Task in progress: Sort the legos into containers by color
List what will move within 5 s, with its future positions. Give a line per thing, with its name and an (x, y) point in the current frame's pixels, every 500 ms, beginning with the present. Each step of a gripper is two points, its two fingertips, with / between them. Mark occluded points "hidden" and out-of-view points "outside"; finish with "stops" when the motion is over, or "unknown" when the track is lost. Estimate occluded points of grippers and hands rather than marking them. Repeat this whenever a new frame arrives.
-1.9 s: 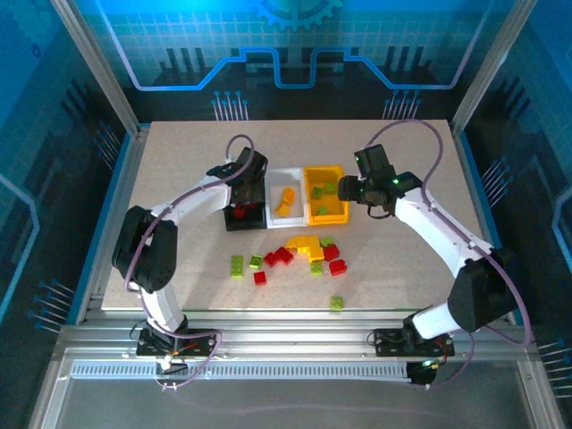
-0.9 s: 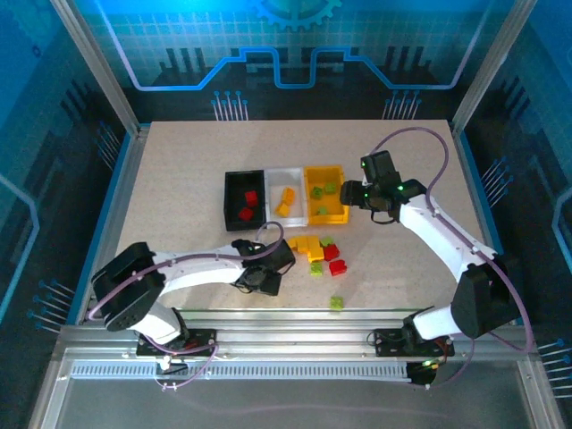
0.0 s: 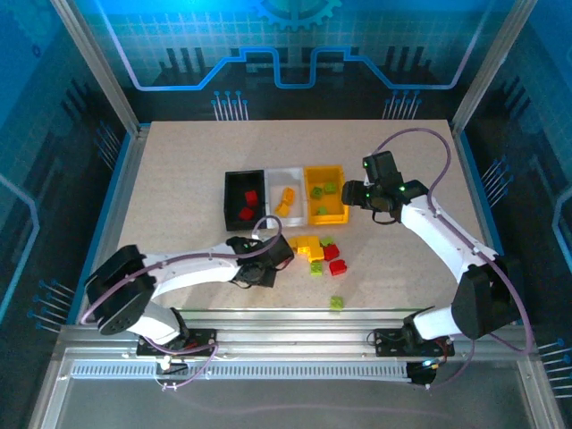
red lego brick: (338, 267) (338, 267) (338, 267) (338, 267) (338, 267) hidden hidden (253, 209) stops
robot's left gripper: (254, 273)/(265, 275) (240, 201)/(250, 199) (233, 198)/(259, 192) (248, 188)/(281, 183) (232, 214)/(265, 209) (207, 235)/(240, 228) (196, 248)/(229, 239) (209, 257)/(241, 250) (224, 270)/(247, 267) (228, 270)/(240, 268) (243, 252)/(253, 252)
robot's right gripper: (348, 194)/(368, 197) (348, 195)/(368, 198) (349, 201)/(369, 204) (327, 264)/(348, 258) (331, 269)/(346, 264) (312, 241)/(323, 236) (241, 200)/(252, 196) (241, 199)/(260, 193) (288, 204)/(308, 199) (301, 202)/(322, 199) (316, 202)/(336, 201)

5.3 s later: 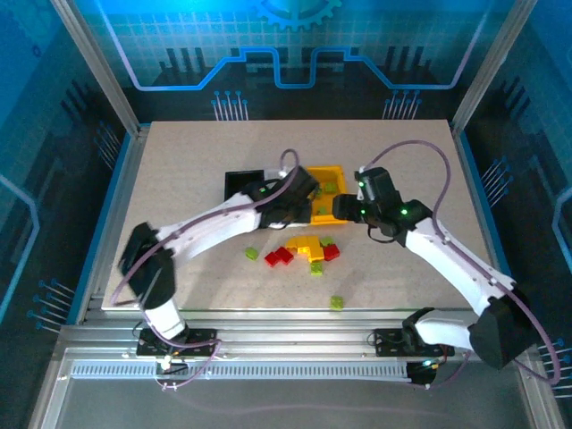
red lego brick: (331, 252) (331, 252) (331, 252) (333, 253) (336, 253) (337, 254) hidden hidden (237, 214) stops
robot's left gripper: (294, 210)/(303, 211) (323, 192)/(339, 194) (295, 197)/(327, 198) (252, 234)/(284, 234) (247, 231)/(280, 229) (236, 231)/(269, 228) (210, 246)/(243, 239) (203, 250)/(236, 242) (203, 251)/(236, 242) (211, 248)/(243, 240) (212, 250)/(244, 242)
robot's right gripper: (338, 205)/(359, 206) (353, 221)/(374, 223) (327, 247)/(347, 244) (323, 248)/(341, 244) (332, 249)/(353, 245) (335, 252)/(348, 249) (287, 216)/(298, 212) (241, 198)/(255, 192) (264, 214)/(285, 206) (330, 298)/(353, 288) (328, 306)/(346, 299)

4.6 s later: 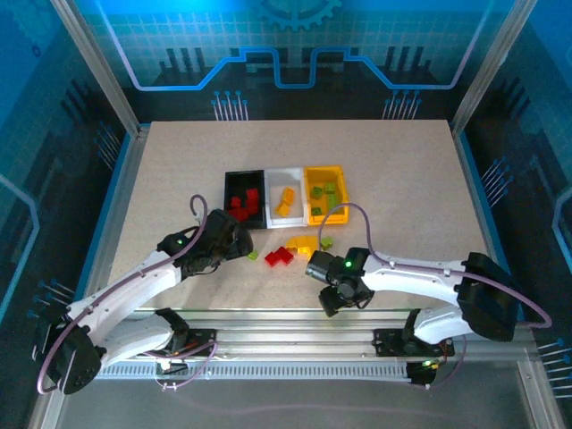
yellow lego brick: (316, 255) (316, 255) (316, 255) (316, 255) (316, 255) (316, 255) hidden hidden hidden (288, 206) hidden
robot's left gripper: (212, 249)/(244, 241) (212, 250)/(244, 242) (214, 251)/(245, 243) (218, 252)/(249, 244) (218, 252)/(249, 244) (219, 253)/(250, 245) (218, 253)/(249, 245) (218, 253)/(249, 245) (219, 253)/(250, 246) (223, 256)/(254, 249) (240, 253)/(259, 250)
robot's right gripper: (333, 307)/(355, 296) (329, 306)/(344, 300) (333, 285)/(343, 282) (318, 203)/(328, 201) (313, 216)/(332, 212) (304, 254)/(326, 249) (311, 256)/(323, 254) (317, 207)/(329, 206) (299, 199)/(311, 197) (278, 200)/(297, 196) (290, 203)/(310, 199)

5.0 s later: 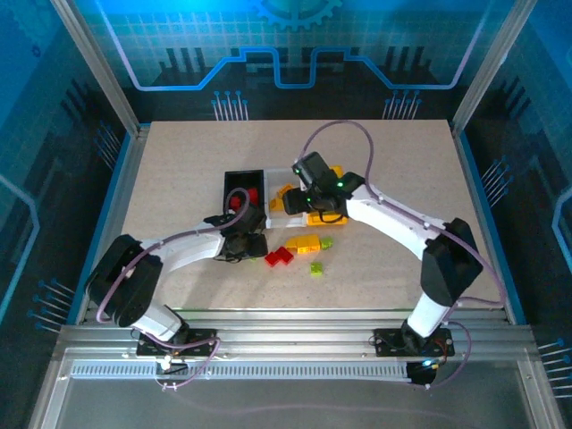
small green lego brick: (251, 254) hidden hidden hidden hidden (322, 190) (322, 190) hidden hidden hidden hidden
small green lego brick: (326, 242) (326, 242) (326, 242) (326, 242) (326, 242) hidden hidden hidden hidden (320, 200) hidden
robot's left gripper: (239, 253)/(259, 249) (244, 256)/(254, 254) (275, 215)/(285, 214) (324, 188)/(334, 189) (303, 191)/(334, 192) (264, 221)/(295, 220) (249, 233)/(281, 231) (247, 241)/(279, 240) (252, 248)/(283, 250) (252, 265)/(277, 271) (263, 260)/(279, 265)
robot's right gripper: (290, 203)/(310, 199) (301, 213)/(320, 209) (334, 217)/(353, 217) (350, 237)/(370, 238) (331, 250)/(352, 248) (319, 241)/(336, 237) (326, 242)/(335, 240) (323, 190)/(332, 189) (315, 189)/(334, 188) (320, 187)/(341, 187) (322, 190)/(343, 190)

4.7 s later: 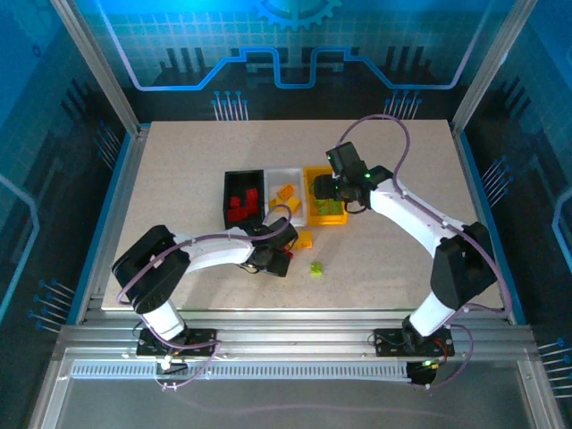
robot's left gripper: (256, 261)/(279, 267) (266, 259)/(277, 263) (249, 242)/(259, 243) (233, 194)/(246, 190) (232, 189)/(262, 180) (222, 219)/(253, 211) (217, 227)/(247, 219) (209, 226)/(240, 215) (205, 226)/(236, 215) (204, 224)/(235, 213) (200, 223)/(230, 211)
robot's right gripper: (321, 189)/(341, 189) (323, 192)/(343, 192) (319, 196)/(339, 196) (315, 214)/(334, 211) (287, 254)/(305, 243) (279, 263)/(297, 251) (268, 271)/(286, 258) (267, 265)/(288, 254) (259, 274)/(277, 261) (259, 267)/(281, 255) (261, 262)/(282, 251)

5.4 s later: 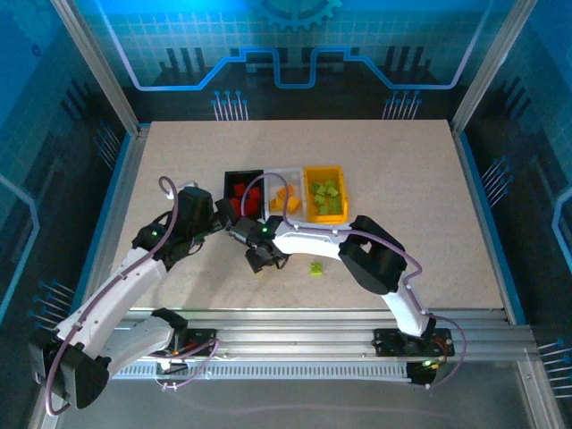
red lego brick: hidden hidden hidden (267, 256) hidden hidden hidden (242, 198) stops
robot's left gripper: (196, 222)/(227, 209) (201, 219)/(231, 206) (203, 219)/(232, 207) (188, 221)/(219, 208) (176, 217)/(204, 203) (179, 217)/(207, 203) (186, 227)/(214, 214) (189, 232)/(218, 219) (252, 247)/(281, 249) (279, 235)/(309, 239) (258, 247)/(282, 250)
robot's right gripper: (260, 262)/(279, 252) (260, 262)/(282, 254) (257, 256)/(280, 251) (254, 244)/(277, 243) (262, 254)/(280, 254) (271, 253)/(280, 251) (241, 207)/(251, 204) (242, 200)/(260, 195) (292, 204)/(312, 202) (318, 220)/(340, 219) (321, 218)/(343, 217)

